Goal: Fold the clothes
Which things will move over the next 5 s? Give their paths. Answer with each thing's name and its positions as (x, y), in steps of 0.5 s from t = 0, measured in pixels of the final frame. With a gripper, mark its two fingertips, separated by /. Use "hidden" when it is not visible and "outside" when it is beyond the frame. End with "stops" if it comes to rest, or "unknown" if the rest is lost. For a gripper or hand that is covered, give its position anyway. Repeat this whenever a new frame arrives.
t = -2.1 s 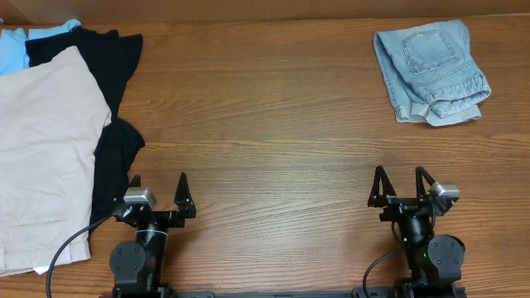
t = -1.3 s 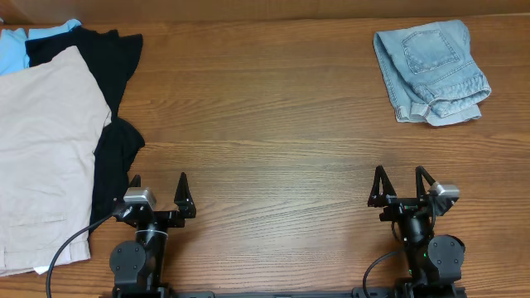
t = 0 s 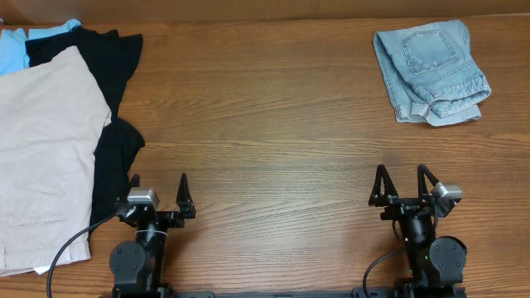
beige shorts: (41, 161) (41, 161) (41, 161) (41, 161) (41, 161) (41, 161) (41, 161) (41, 161) (41, 161) (42, 159) (74, 142)
black shirt: (83, 118) (83, 118) (83, 118) (83, 118) (83, 118) (83, 118) (83, 118) (83, 118) (83, 118) (83, 116) (103, 111)
light blue shirt: (23, 95) (23, 95) (23, 95) (23, 95) (23, 95) (23, 95) (23, 95) (23, 95) (23, 95) (23, 94) (39, 106)
robot's left gripper: (139, 176)/(183, 175) (132, 166)/(178, 166) (141, 129)/(186, 131) (151, 115)/(192, 123) (91, 110)/(131, 108) (72, 135)/(107, 131) (76, 137)/(99, 134) (82, 140)/(103, 138) (93, 140)/(94, 140) (92, 131)/(92, 131) (126, 110)/(126, 110)
robot's right gripper: (380, 165)/(419, 165) (380, 165)/(418, 162) (386, 155)/(429, 153) (350, 120)/(386, 119) (319, 125)/(341, 117) (314, 129)/(330, 123) (317, 133)/(334, 130) stops

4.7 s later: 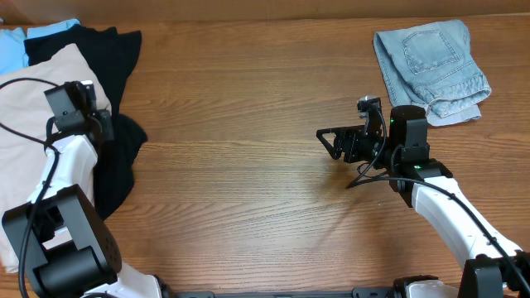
beige shorts: (43, 156) (94, 132) (121, 137) (121, 137) (121, 137) (121, 137) (121, 137) (123, 131) (183, 117) (246, 105) (273, 107)
black shirt: (84, 115) (115, 108) (132, 113) (132, 113) (132, 113) (132, 113) (132, 113) (134, 117) (132, 121) stops
light blue shirt: (23, 94) (50, 114) (73, 123) stops
robot's left gripper: (94, 122)/(94, 122) (156, 103)/(156, 103) (182, 101)/(184, 101) (175, 145)/(197, 147) (184, 166)/(206, 167) (184, 175)/(191, 175) (189, 181)/(190, 181) (183, 143)/(183, 143) (266, 104)/(267, 104) (330, 99)/(330, 100) (286, 114)/(318, 136)
robot's right gripper: (318, 134)/(336, 131) (318, 134)/(336, 132) (318, 134)/(336, 132) (318, 134)/(336, 132) (319, 134)/(337, 132) (318, 134)/(338, 132) (318, 134)/(339, 132) (318, 134)/(339, 132) (326, 127)/(346, 129) (365, 109)/(384, 115) (367, 111)/(387, 118)

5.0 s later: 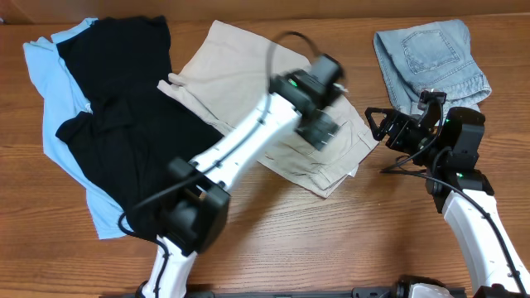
black shirt: (131, 124) (131, 124) (113, 121) (95, 118) (80, 117) (74, 122) (73, 127) stops
light blue shirt: (73, 123) (73, 123) (58, 119) (44, 116) (32, 112) (28, 110) stops
robot's left gripper: (286, 114)/(318, 136) (188, 141)/(226, 144) (161, 157)/(197, 152) (113, 161)/(149, 151) (77, 167)/(114, 154) (64, 114)/(105, 103) (142, 41)/(184, 50) (142, 39)/(184, 50) (145, 42)/(186, 53) stops
robot's right gripper: (367, 111)/(387, 118) (365, 116)/(386, 125) (365, 117)/(386, 125) (366, 117)/(387, 125) (365, 119)/(386, 128) (362, 117)/(387, 128) (334, 144)/(364, 154) (315, 168)/(340, 178) (317, 172)/(342, 184) (318, 167)/(334, 173) (342, 143)/(342, 143)

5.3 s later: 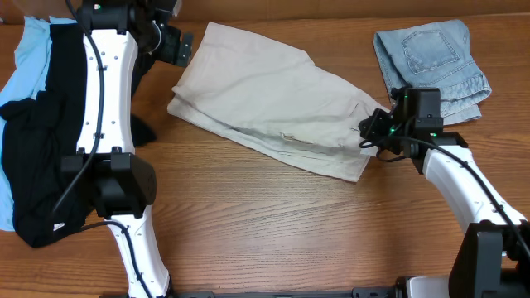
beige shorts: (274, 101) (277, 101) (277, 101) (277, 101) (277, 101) (276, 102) (275, 114) (274, 129) (273, 156) (269, 172) (258, 203)
robot's left gripper: (154, 47)/(191, 56) (175, 98)/(197, 101) (168, 88)/(195, 92) (173, 90)/(200, 92) (190, 95)/(191, 95) (178, 75)/(178, 75) (139, 20)/(140, 20) (78, 27)/(79, 27) (37, 87)/(38, 87) (27, 91)/(28, 91) outside
robot's right gripper: (362, 126)/(362, 126) (364, 131)/(365, 132) (364, 131)/(365, 132) (364, 131)/(365, 132) (364, 131)/(365, 132) (369, 129)/(369, 129) (405, 114)/(405, 114) (454, 137)/(454, 137) (482, 185)/(482, 185) (483, 182)/(483, 182) (503, 234)/(504, 234)

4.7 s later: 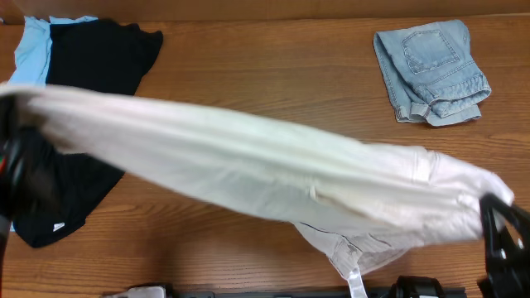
beige shorts: (265, 170) (251, 232) (257, 201) (267, 148) (270, 136) (274, 128) stops
robot's left gripper: (3, 120)/(3, 120) outside (69, 107)/(69, 107) (138, 50)/(139, 50) (172, 44)/(174, 44) (154, 30)/(189, 24) (142, 21)/(184, 14) (151, 68)/(195, 67) (186, 117)/(221, 118) (222, 151)/(251, 160) (226, 159)/(226, 159)
robot's right gripper: (489, 197)/(490, 197) (487, 212)/(487, 212) (415, 115)/(415, 115) (360, 77)/(360, 77) (336, 55)/(339, 56) (333, 32)/(364, 40) (349, 53)/(388, 60) (362, 114)/(402, 120) (359, 115)/(399, 123) (348, 115)/(386, 126) (348, 112)/(386, 122)

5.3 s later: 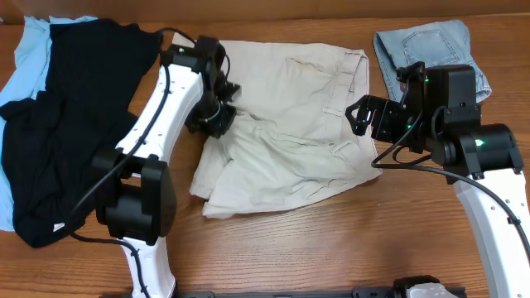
beige shorts: (273, 125) (272, 118) (272, 118) (272, 118) (272, 118) (272, 118) (248, 112) (248, 112) (250, 113) (253, 114) (256, 116)
robot's left gripper: (217, 135)/(217, 135) (196, 89)/(231, 103) (156, 125)/(195, 126) (166, 148)/(201, 151) (168, 150)/(192, 151) (184, 159)/(184, 159) (138, 97)/(139, 97) (146, 106)/(186, 113) (175, 128)/(211, 132) (183, 139)/(217, 144) (184, 137)/(218, 142)
robot's right gripper: (348, 113)/(386, 122) (348, 113)/(386, 122) (346, 110)/(385, 119) (344, 109)/(381, 118) (343, 107)/(381, 115) (343, 107)/(381, 114) (341, 123)/(379, 132) (336, 108)/(372, 114) (312, 131)/(333, 133) (328, 175)/(329, 175) (313, 124)/(340, 128)

